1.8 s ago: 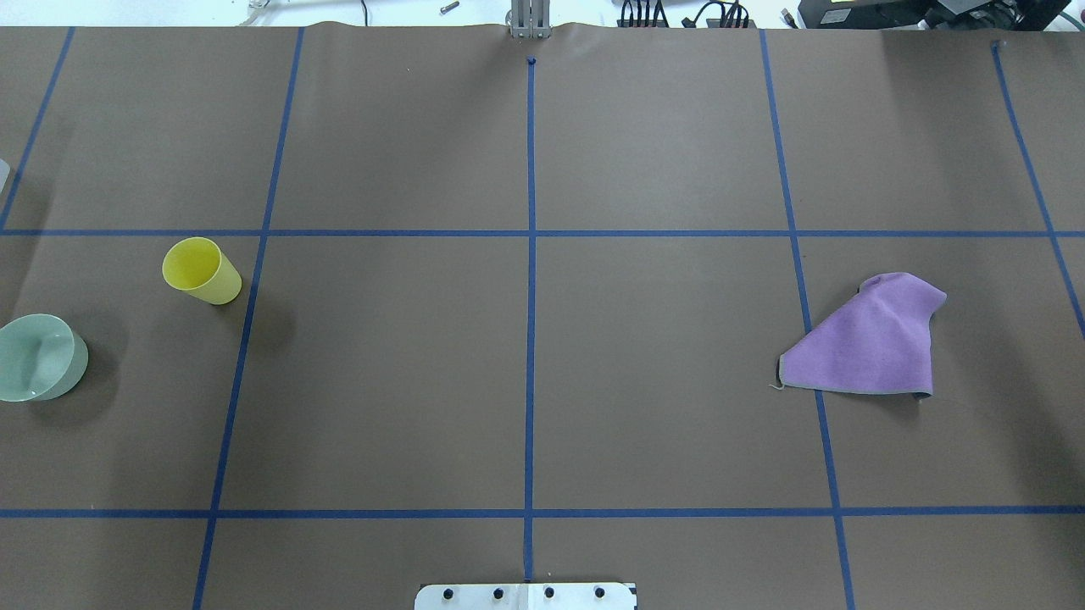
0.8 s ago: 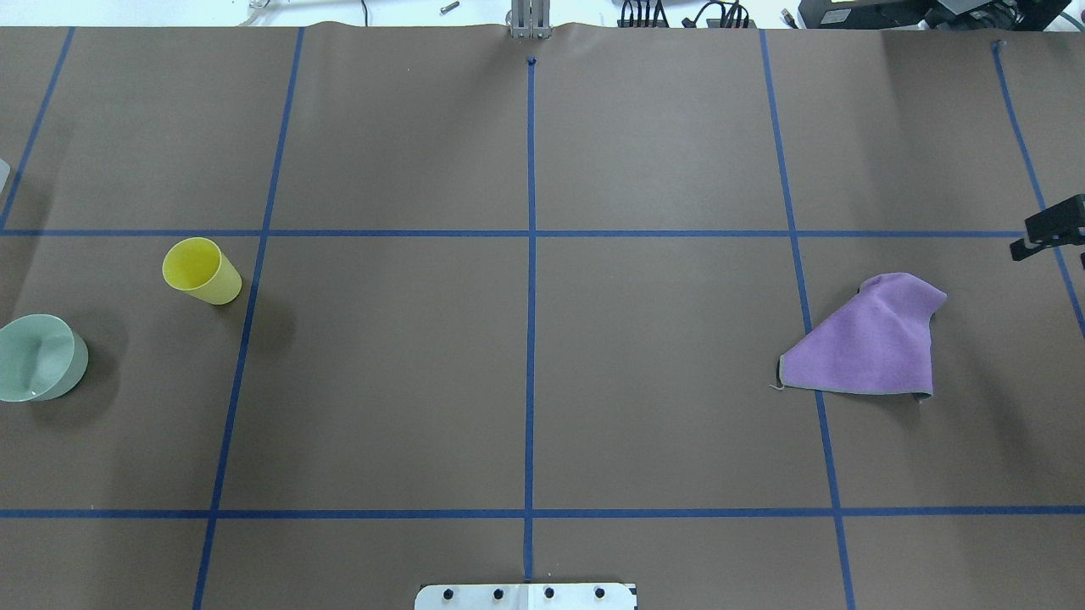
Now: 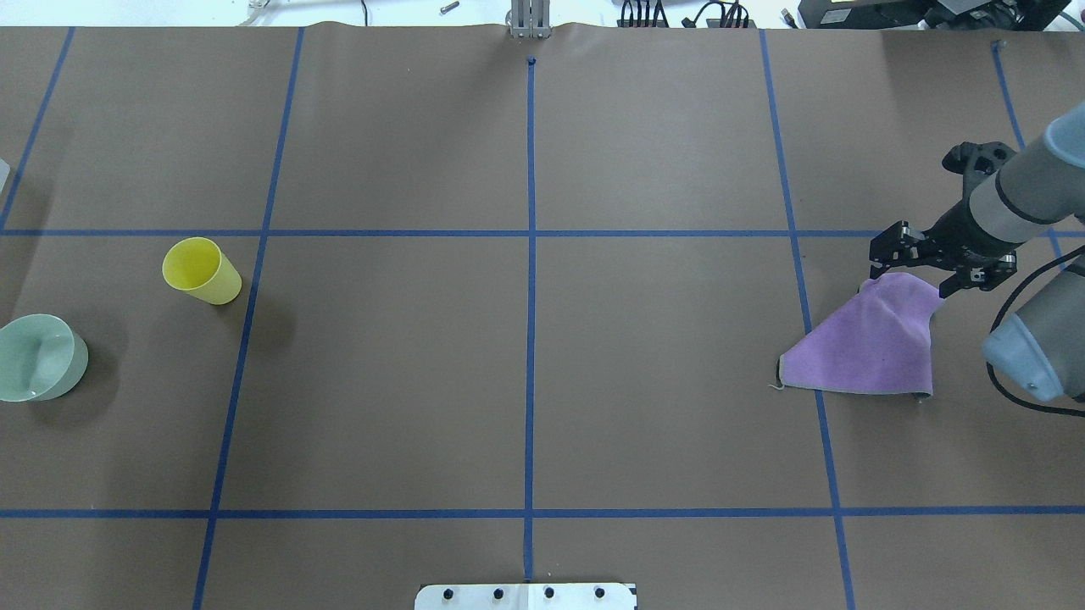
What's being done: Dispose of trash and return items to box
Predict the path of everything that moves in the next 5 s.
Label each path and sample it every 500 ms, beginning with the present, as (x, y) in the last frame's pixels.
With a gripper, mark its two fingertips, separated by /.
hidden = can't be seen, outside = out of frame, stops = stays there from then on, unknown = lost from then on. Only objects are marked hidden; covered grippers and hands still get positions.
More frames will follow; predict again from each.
purple cloth: (871, 341) (869, 342) (865, 347) (932, 300) (1000, 253) (1082, 280) hidden hidden hidden hidden hidden
yellow cup: (202, 271) (202, 271) (202, 271) (202, 271) (202, 271) (202, 271) (202, 271) (202, 271) (202, 271) (202, 266) (197, 247)
left gripper: outside outside outside outside (44, 249)/(0, 256) (141, 249)/(66, 257) (170, 248)/(101, 258) (181, 260)/(121, 268) (186, 269)/(146, 274) (178, 268)/(172, 268) (171, 250)/(164, 250)
right gripper: (873, 276)/(943, 295) (852, 295)/(912, 310) (860, 310)/(887, 315) (941, 263)/(958, 267) (1022, 216)/(1029, 220) outside outside outside outside outside outside

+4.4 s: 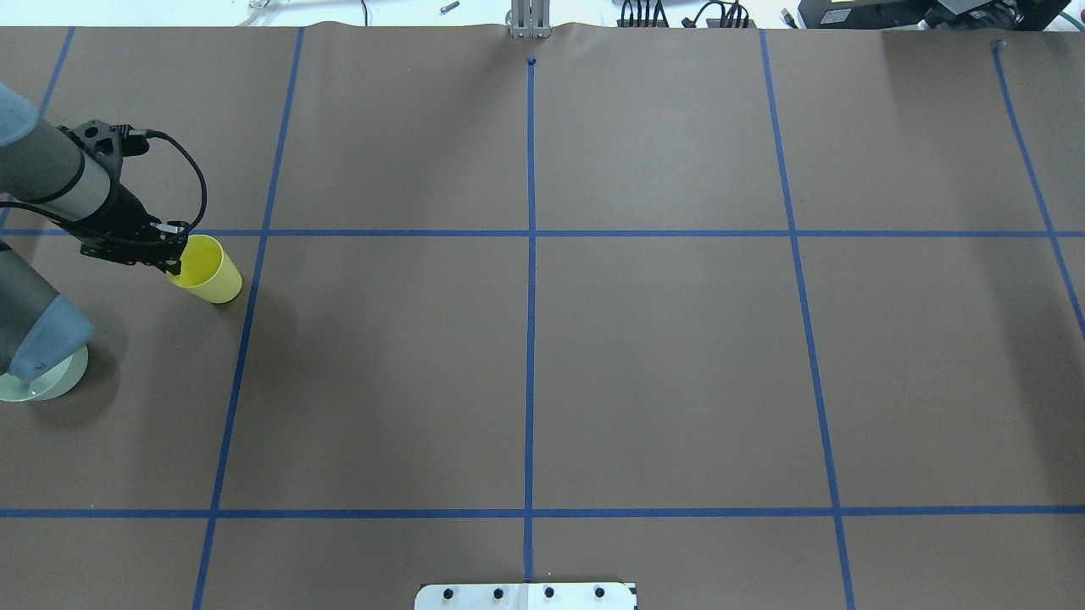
yellow cup: (203, 269) (198, 251) (187, 230) (151, 204) hidden hidden hidden hidden hidden hidden hidden
left gripper: (180, 271)/(173, 271) (173, 254)/(166, 254) (159, 234)/(152, 234) (120, 207)/(113, 207) outside outside outside outside outside outside outside

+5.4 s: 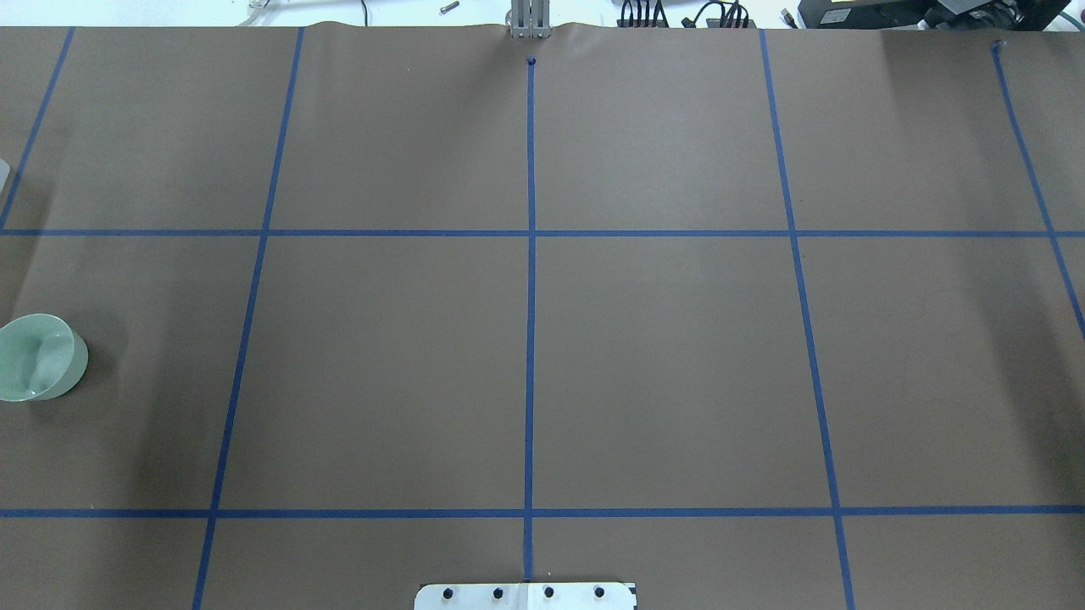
pale green bowl: (39, 358) (39, 358) (44, 348) (49, 337) (38, 316) (12, 276) hidden hidden hidden hidden hidden

